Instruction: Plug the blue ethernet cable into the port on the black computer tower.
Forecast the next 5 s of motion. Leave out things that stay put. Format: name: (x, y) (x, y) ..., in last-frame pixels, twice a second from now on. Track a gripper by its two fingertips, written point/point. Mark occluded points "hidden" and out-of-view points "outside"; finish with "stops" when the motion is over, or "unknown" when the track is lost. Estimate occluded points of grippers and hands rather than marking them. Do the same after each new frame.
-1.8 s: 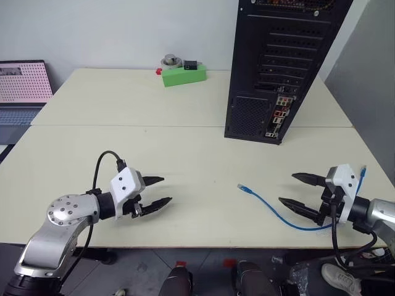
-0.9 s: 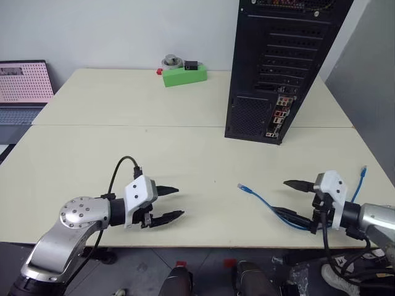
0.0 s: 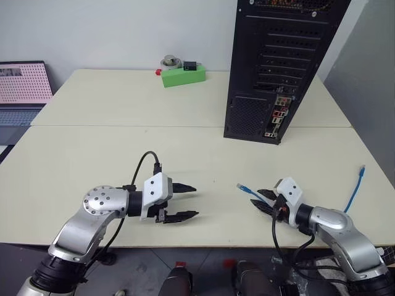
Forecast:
blue ethernet cable: (307, 208) (299, 202) (294, 197) (292, 197) (291, 197) (290, 196) (290, 196) (291, 197) (292, 196) stops
left gripper: (197, 190)/(199, 213) (210, 185)/(211, 206) (218, 185)/(218, 198) (219, 190)/(218, 194) (216, 187)/(216, 197) (216, 186)/(217, 199) (218, 187)/(218, 196) (222, 186)/(220, 192) (227, 178)/(223, 186) (229, 171)/(225, 179) (228, 169)/(225, 180)
right gripper: (257, 191)/(250, 199) (245, 192)/(242, 197) (236, 192)/(236, 195) (234, 193)/(234, 196) (233, 193)/(233, 196) (233, 192)/(233, 195) (233, 191)/(233, 194) (237, 183)/(234, 195) (237, 175)/(230, 194) (231, 175)/(224, 188) (232, 176)/(226, 184)

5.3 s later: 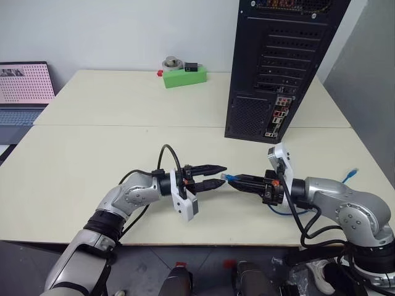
blue ethernet cable: (290, 194) (298, 187) (307, 178) (310, 174) (308, 174) (307, 173) (306, 173) (305, 172) (303, 171) (300, 169) (296, 167)
left gripper: (227, 168)/(225, 181) (220, 147)/(225, 164) (215, 129)/(228, 146) (214, 121)/(230, 138) (217, 121)/(232, 139) stops
right gripper: (233, 176)/(228, 181) (252, 153)/(248, 158) (274, 126)/(270, 131) (283, 115)/(279, 119) (281, 114)/(277, 118) (280, 113)/(276, 118) (278, 113)/(275, 117) (277, 112)/(273, 116) (275, 110)/(271, 115) (272, 109)/(268, 113) (269, 107)/(266, 111)

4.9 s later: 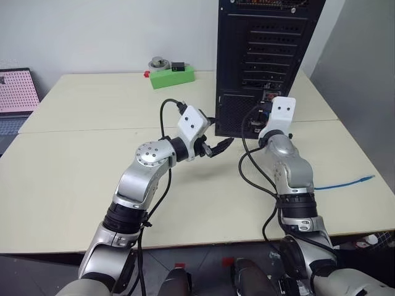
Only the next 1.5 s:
blue ethernet cable: (296, 168) (294, 166) (291, 164) (289, 163)

